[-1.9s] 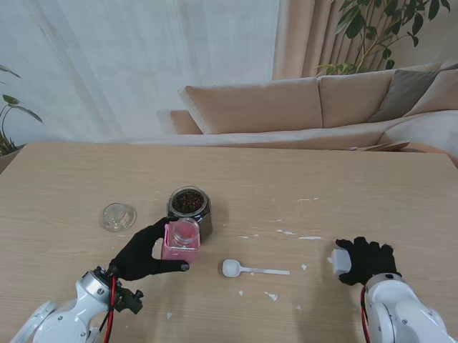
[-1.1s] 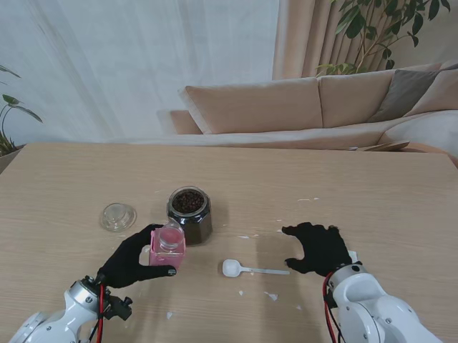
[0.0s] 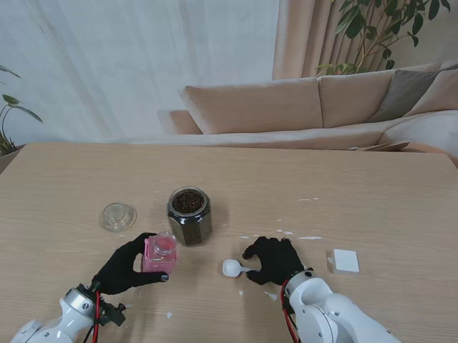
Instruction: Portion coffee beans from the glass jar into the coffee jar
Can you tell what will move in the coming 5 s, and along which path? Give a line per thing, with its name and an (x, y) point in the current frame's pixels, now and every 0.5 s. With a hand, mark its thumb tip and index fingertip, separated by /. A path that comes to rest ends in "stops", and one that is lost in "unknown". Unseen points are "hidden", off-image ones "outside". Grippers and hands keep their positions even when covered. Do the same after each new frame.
pink coffee jar: (160, 255) (160, 255) (160, 255) (160, 255) (160, 254) (160, 253) (159, 253) (158, 252) (155, 249) (151, 247) (149, 246)
white plastic scoop: (254, 269) (254, 270) (254, 271) (253, 270) (251, 268) (250, 266) (250, 262) (248, 251) (242, 213) (227, 195) (215, 188)
left hand: (166, 277)/(155, 235) (166, 277)/(155, 235) (166, 277)/(155, 235) (166, 277)/(155, 235) (166, 276)/(155, 234) (166, 276)/(155, 234) (166, 276)/(154, 233) (164, 274)/(152, 232) (162, 272)/(149, 231) (158, 269)/(145, 228) (157, 267)/(143, 227)
right hand: (248, 274)/(244, 256) (248, 276)/(245, 261) (249, 277)/(247, 266) (250, 274)/(248, 267) (249, 272)/(247, 266) (249, 270)/(247, 265) (247, 267)/(246, 262) (246, 254)/(245, 248) (239, 217)/(239, 211) (225, 199)/(225, 193) (212, 191)/(211, 186)

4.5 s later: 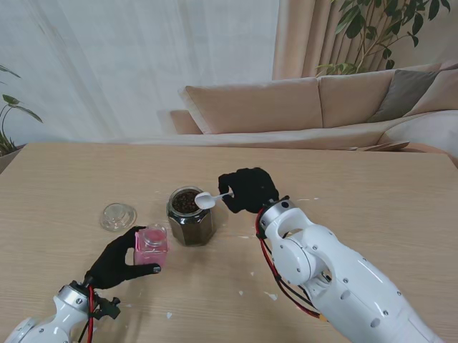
white plastic scoop: (226, 194) (214, 188) (205, 186) (206, 182) (205, 185) (205, 187) (203, 188) (203, 188) (204, 187) (206, 190) (206, 194)
right hand: (224, 199)/(224, 192) (212, 191)/(210, 185) (203, 190)/(199, 184) (203, 186)/(199, 179) (203, 189)/(199, 182) (203, 191)/(199, 184) (198, 195)/(197, 185) (196, 197)/(196, 185) (198, 196)/(196, 184) (202, 198)/(199, 187) (202, 202)/(199, 189)

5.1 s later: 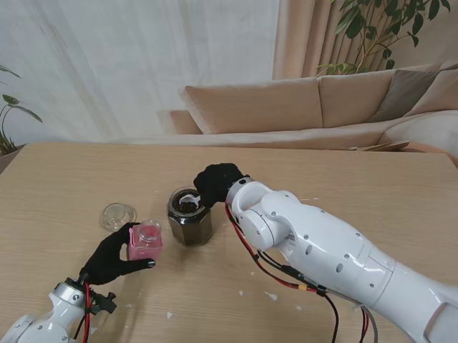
pink coffee jar: (145, 242) (146, 242) (148, 243) (154, 241) (158, 239) (160, 236) stops
white plastic scoop: (205, 195) (209, 196) (209, 191) (206, 188) (204, 188) (200, 193) (196, 197) (192, 200) (189, 200) stops
left hand: (153, 264)/(140, 224) (154, 264)/(140, 224) (156, 264)/(142, 225) (162, 262)/(147, 224) (167, 259)/(150, 222) (169, 256)/(152, 218) (170, 255)/(153, 217) stops
right hand: (202, 202)/(199, 189) (207, 200)/(205, 191) (208, 196)/(208, 188) (204, 191)/(206, 184) (203, 191)/(205, 185) (196, 198)/(199, 190) (190, 203)/(195, 193) (185, 207)/(191, 195) (182, 208)/(187, 194) stops

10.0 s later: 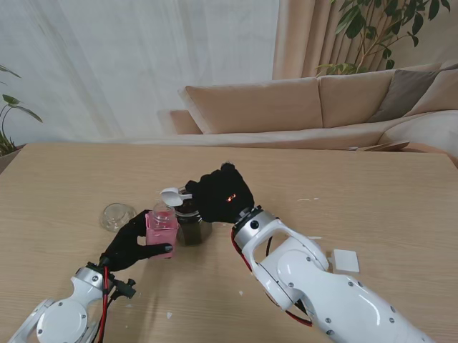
pink coffee jar: (162, 231) (154, 232) (146, 233) (142, 234) (142, 234) (142, 233) (142, 233) (142, 232) (142, 232) (146, 233) (153, 235)
white plastic scoop: (191, 197) (199, 195) (207, 194) (210, 195) (210, 195) (209, 195) (206, 193) (205, 196) (205, 198) (206, 195) (208, 193)
left hand: (170, 248)/(152, 211) (163, 249)/(144, 213) (156, 250)/(136, 214) (152, 251)/(132, 215) (152, 251)/(132, 215) (152, 250)/(132, 214) (152, 250)/(132, 214) (152, 249)/(131, 214) (152, 249)/(132, 214) (156, 251)/(136, 215) (162, 253)/(143, 217)
right hand: (188, 203)/(189, 190) (197, 201)/(196, 189) (207, 199)/(203, 188) (210, 200)/(205, 188) (207, 202)/(205, 187) (205, 201)/(203, 187) (203, 199)/(198, 187) (202, 202)/(196, 191) (201, 203)/(198, 192) (204, 200)/(202, 191) (206, 197)/(208, 188)

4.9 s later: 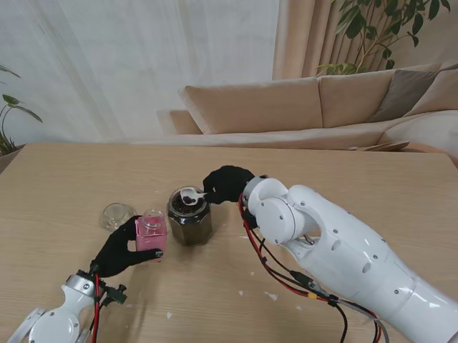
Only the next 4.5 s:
pink coffee jar: (152, 235) (159, 236) (161, 235) (162, 234) (162, 232) (160, 232) (150, 231) (146, 230) stops
white plastic scoop: (208, 194) (208, 188) (198, 198) (192, 204) (187, 206) (193, 199) (206, 193) (210, 192) (206, 198) (207, 199)
left hand: (160, 253)/(142, 217) (167, 253)/(150, 217) (170, 251)/(152, 215) (171, 250)/(153, 214) (172, 249)/(153, 213) (169, 248)/(150, 212) (160, 248)/(140, 212) (156, 247)/(136, 212) stops
right hand: (206, 198)/(208, 189) (205, 192)/(208, 184) (194, 203)/(195, 193) (186, 208)/(186, 197) (181, 210)/(179, 198) (188, 204)/(188, 193) (203, 198)/(200, 187) (207, 197)/(202, 186) (203, 203)/(201, 192) (204, 204)/(203, 193)

